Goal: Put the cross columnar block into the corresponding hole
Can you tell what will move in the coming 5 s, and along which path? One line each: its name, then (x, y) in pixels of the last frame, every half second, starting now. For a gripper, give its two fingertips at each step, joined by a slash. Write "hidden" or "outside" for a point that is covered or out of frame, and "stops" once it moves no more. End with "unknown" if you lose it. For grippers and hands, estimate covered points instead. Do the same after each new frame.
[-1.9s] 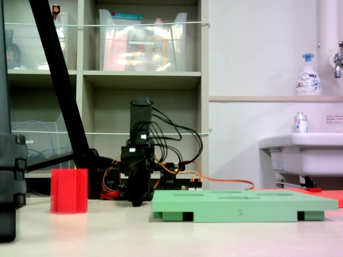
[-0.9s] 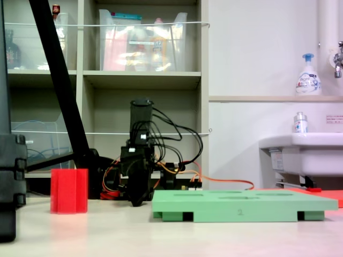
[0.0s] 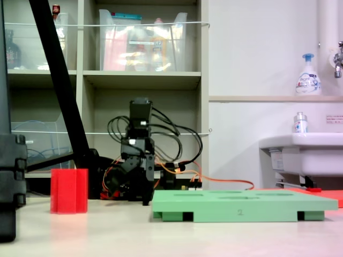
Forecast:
red cross-shaped block: (69, 191) (69, 191) (69, 191) (69, 191) (71, 190) (71, 189) (92, 151) (163, 133) (196, 140) (210, 155) (223, 165)
gripper: (125, 215)/(142, 209) (120, 164)/(142, 160) (110, 152)/(122, 153) (102, 162)/(105, 169) (101, 173)/(102, 184) (100, 173)/(100, 182) (109, 152)/(118, 151) (139, 140)/(169, 135) (161, 144)/(197, 141) (175, 160)/(213, 157) (184, 167)/(223, 164)

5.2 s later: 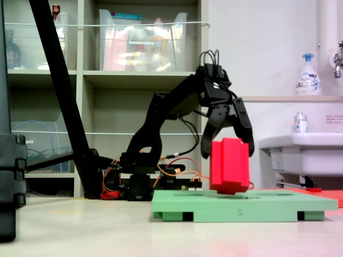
red cross-shaped block: (229, 166) (238, 175) (240, 185) (239, 192) stops
gripper: (188, 170)/(227, 165) (195, 181)/(235, 176) (196, 185)/(236, 180) (200, 198)/(241, 191) (185, 177)/(237, 169) (148, 97)/(177, 64) (131, 156)/(141, 135) (138, 227)/(141, 205) (140, 230)/(142, 216) stops

